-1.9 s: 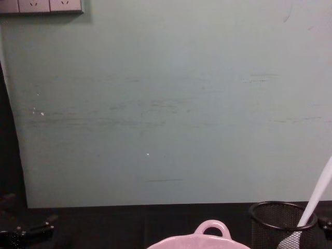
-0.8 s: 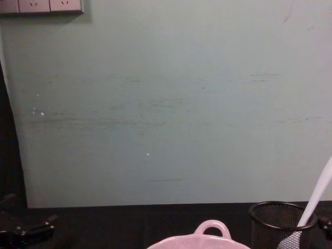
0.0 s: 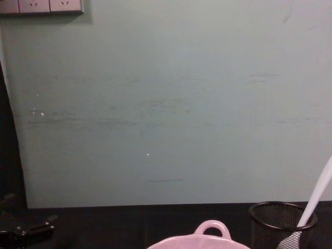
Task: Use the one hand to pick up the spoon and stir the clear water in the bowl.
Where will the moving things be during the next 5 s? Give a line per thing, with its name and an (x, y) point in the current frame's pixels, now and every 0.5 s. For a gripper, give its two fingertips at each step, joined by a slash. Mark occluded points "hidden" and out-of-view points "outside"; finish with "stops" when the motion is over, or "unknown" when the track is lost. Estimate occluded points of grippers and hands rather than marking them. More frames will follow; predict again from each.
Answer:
white silicone spatula: (304, 219) (304, 219) (304, 219) (304, 219) (304, 219) (304, 219) (304, 219) (303, 219) (302, 219) (305, 194) (303, 142)
robot's right gripper: outside outside (331, 174)/outside (314, 167)/outside (306, 167)/(331, 186) (306, 168)/outside (309, 171)/(327, 183) (317, 175)/(323, 180) (319, 176)/(323, 179) (318, 144)/(323, 145) (311, 93)/(315, 93)

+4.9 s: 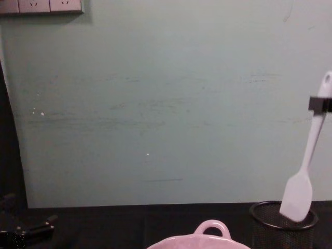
white silicone spatula: (308, 150) (282, 109) (219, 135) (197, 179) (179, 215) (180, 217) (178, 215) (175, 213) (163, 214) (185, 207) (202, 204)
robot's right gripper: (314, 105)/(318, 105) (282, 62)/(286, 61) (216, 85)/(219, 84) (176, 144)/(180, 141) (170, 172)/(174, 169) (171, 174)/(175, 171) (171, 173)/(174, 170) (167, 170)/(171, 166) (150, 173)/(154, 169) (160, 160)/(164, 157) (193, 160)/(197, 157)

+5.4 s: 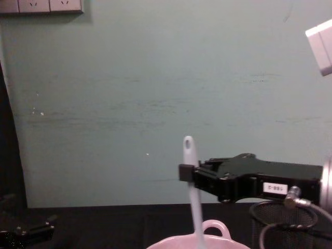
white silicone spatula: (197, 217) (158, 212) (185, 210) (205, 208) (196, 205) (187, 201) (203, 213) (179, 225) (162, 216) (192, 207) (204, 211)
robot's right gripper: (185, 171)/(189, 168) (145, 167)/(150, 164) (182, 157)/(186, 155) (190, 168)/(194, 165) (156, 173)/(160, 170) (174, 157)/(178, 155) (199, 166)/(203, 163) (158, 187)/(162, 183) (139, 171)/(144, 167) (178, 161)/(182, 158) (199, 169)/(203, 166)

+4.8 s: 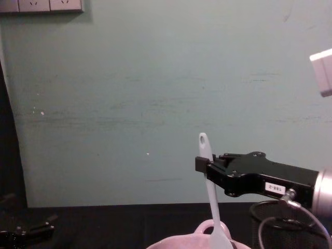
white silicone spatula: (214, 205) (188, 219) (167, 206) (200, 199) (205, 213) (203, 208) (201, 202) (199, 197) (183, 206) (169, 213) (172, 207)
robot's right gripper: (198, 162)/(203, 159) (176, 172)/(180, 169) (152, 162)/(156, 159) (180, 155)/(184, 153) (191, 168)/(195, 165) (154, 170)/(158, 166) (150, 155)/(154, 152) (184, 153)/(188, 150) (190, 166)/(194, 162) (150, 168)/(154, 165) (154, 162)/(158, 159)

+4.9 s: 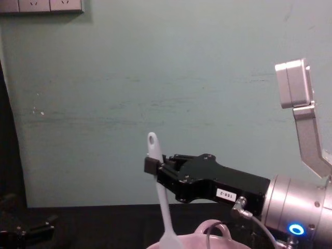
white silicone spatula: (164, 209) (200, 202) (183, 216) (155, 211) (180, 203) (183, 213) (165, 216) (179, 207) (199, 205) (226, 179) (255, 146)
robot's right gripper: (147, 164)/(151, 161) (183, 158)/(188, 156) (181, 168)/(185, 165) (129, 168)/(134, 165) (158, 157)/(163, 154) (184, 167)/(188, 164) (146, 172)/(151, 169) (156, 163)/(161, 160) (185, 163)/(190, 161) (191, 128)/(195, 126) (237, 71)/(242, 70)

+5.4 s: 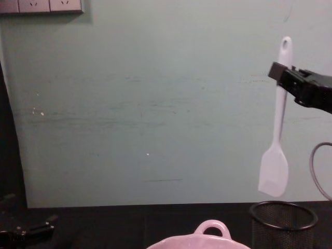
white silicone spatula: (278, 120) (284, 143) (290, 166) (296, 185) (299, 197) (299, 204) (297, 210) (296, 213) (298, 215) (301, 217) (302, 217)
robot's right gripper: (273, 69)/(278, 69) (287, 100)/(292, 100) (292, 119)/(297, 120) (300, 135)/(305, 136) (307, 146)/(312, 147) (305, 155)/(310, 157) (302, 162)/(306, 164) (302, 164)/(307, 166) (295, 160)/(310, 166) (288, 157)/(317, 169) (287, 159)/(319, 170)

